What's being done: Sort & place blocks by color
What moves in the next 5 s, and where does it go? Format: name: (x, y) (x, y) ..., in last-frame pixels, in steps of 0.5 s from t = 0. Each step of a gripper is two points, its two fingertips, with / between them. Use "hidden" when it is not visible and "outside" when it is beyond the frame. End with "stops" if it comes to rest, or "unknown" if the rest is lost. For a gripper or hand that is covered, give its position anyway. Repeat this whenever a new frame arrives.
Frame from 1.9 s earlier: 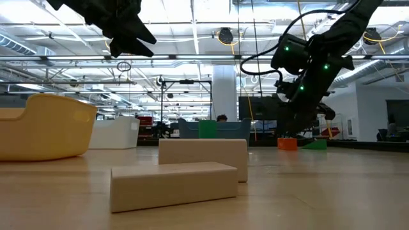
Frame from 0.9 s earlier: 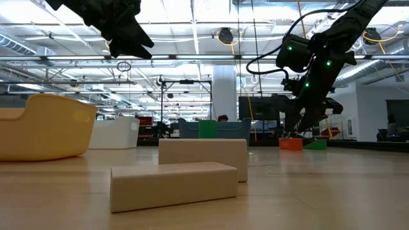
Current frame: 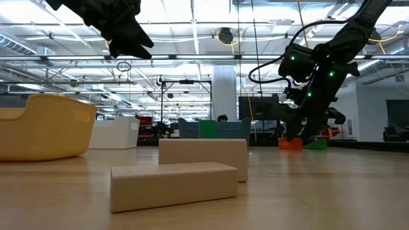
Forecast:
red block: (291, 144) (290, 144) (273, 118) (243, 89) (233, 102) hidden hidden hidden hidden hidden hidden
robot's left gripper: (151, 58)/(153, 47) (151, 58)/(153, 47) (149, 61)/(151, 50) (151, 59)/(153, 48) (151, 59)/(153, 48) (149, 60)/(151, 49) (167, 62)/(164, 49) (183, 92)/(184, 89) (198, 101)/(201, 99) (197, 119)/(204, 118) (199, 115)/(206, 113)
robot's right gripper: (289, 138)/(301, 138) (292, 138)/(298, 138) (274, 113)/(281, 114) (248, 88)/(253, 91) (237, 100)/(242, 104) (234, 94)/(243, 100) (241, 71)/(246, 79) (259, 90)/(266, 97) (261, 88)/(268, 95) (263, 90)/(269, 97) (278, 113)/(286, 119)

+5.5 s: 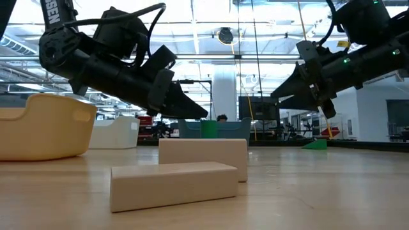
green cylinder block: (209, 138) (209, 138) (209, 138) (209, 138) (208, 138) (212, 135) (201, 52) (149, 50) (67, 82) (22, 107) hidden
robot's left gripper: (202, 116)/(207, 114) (207, 110)/(213, 108) (206, 110)/(212, 109) (208, 118)/(216, 117) (207, 127)/(215, 126) (211, 120)/(215, 119) (207, 38)/(209, 32) (161, 36)/(159, 27) (83, 73)/(80, 63) (45, 105)/(42, 101) (50, 112)/(47, 105)

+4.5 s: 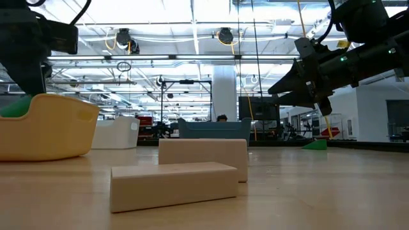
robot's left gripper: (44, 106)/(42, 101) (53, 111)/(49, 104) (97, 80)/(91, 60) (127, 64)/(121, 39) (128, 62)/(121, 36) (121, 56)/(108, 26) (119, 53)/(103, 23) (119, 53)/(103, 23) (124, 51)/(108, 23) stops
robot's right gripper: (270, 91)/(276, 100) (270, 90)/(276, 99) (266, 76)/(270, 87) (258, 34)/(260, 47) (238, 36)/(240, 50) (210, 46)/(211, 65) (236, 65)/(227, 83) (231, 58)/(220, 82) (248, 86)/(228, 99) (237, 136)/(221, 140) (226, 148)/(218, 149)

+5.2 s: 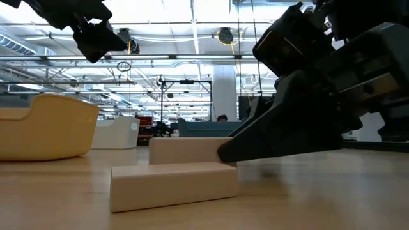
plain wooden rectangular block: (193, 159) (171, 85) (165, 19) (167, 24) (167, 23) (168, 22) (170, 32) (172, 52) (169, 38) hidden hidden
robot's left gripper: (126, 48)/(110, 19) (128, 44)/(113, 15) (150, 29)/(140, 16) (163, 22)/(156, 12) (167, 25)/(161, 17) (166, 22)/(162, 17) (168, 29)/(166, 25) (167, 56)/(170, 56) (171, 31)/(174, 27) (121, 3)/outside outside
robot's right gripper: (225, 148)/(220, 149) (202, 83)/(199, 92) (185, 24)/(187, 32) (185, 28)/(187, 34) (184, 28)/(187, 32) (184, 26)/(188, 32) (219, 25)/(221, 34) (252, 46)/(257, 45) (267, 59)/(275, 57) (256, 63)/(265, 70) (264, 51)/(270, 68)

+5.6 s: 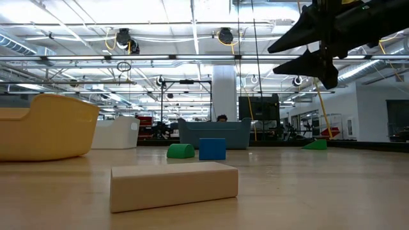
robot's left gripper: outside outside (129, 32)/(120, 15) (144, 35)/(131, 17) (160, 45)/(156, 31) (157, 41)/(150, 26) (158, 42)/(153, 28) (155, 45)/(150, 31) (156, 46)/(151, 32) (157, 46)/(154, 33) (158, 46)/(155, 33)
robot's right gripper: (270, 51)/(275, 69) (270, 51)/(275, 69) (269, 63)/(271, 81) (246, 86)/(250, 101) (250, 98)/(245, 100) (241, 91)/(239, 96) (235, 118)/(231, 117) (225, 127)/(220, 128) (223, 140)/(218, 139) (219, 140)/(214, 139) (213, 140)/(209, 138)

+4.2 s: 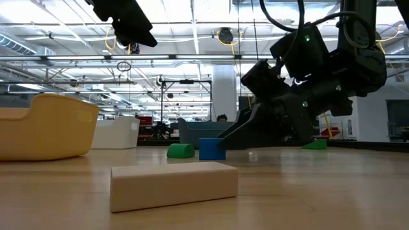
blue block: (212, 149) (212, 149) (212, 149) (212, 147) (210, 142) (211, 124) (213, 86) (216, 48) (217, 29) (216, 24) (217, 25)
robot's left gripper: (156, 46)/(151, 32) (158, 46)/(155, 33) (158, 46)/(155, 33) (158, 47)/(155, 33) (158, 47)/(155, 33) (166, 40)/(165, 24) (208, 23)/(211, 2) (208, 34)/(214, 17) (208, 37)/(214, 22) (214, 33)/(219, 16) (218, 33)/(221, 22)
robot's right gripper: (221, 144)/(216, 143) (215, 137)/(211, 136) (213, 140)/(210, 139) (215, 145)/(212, 144) (216, 144)/(214, 144) (211, 110)/(210, 110) (219, 47)/(218, 44) (220, 36)/(220, 32) (220, 28)/(219, 24) (219, 19)/(219, 15) (219, 22)/(219, 17)

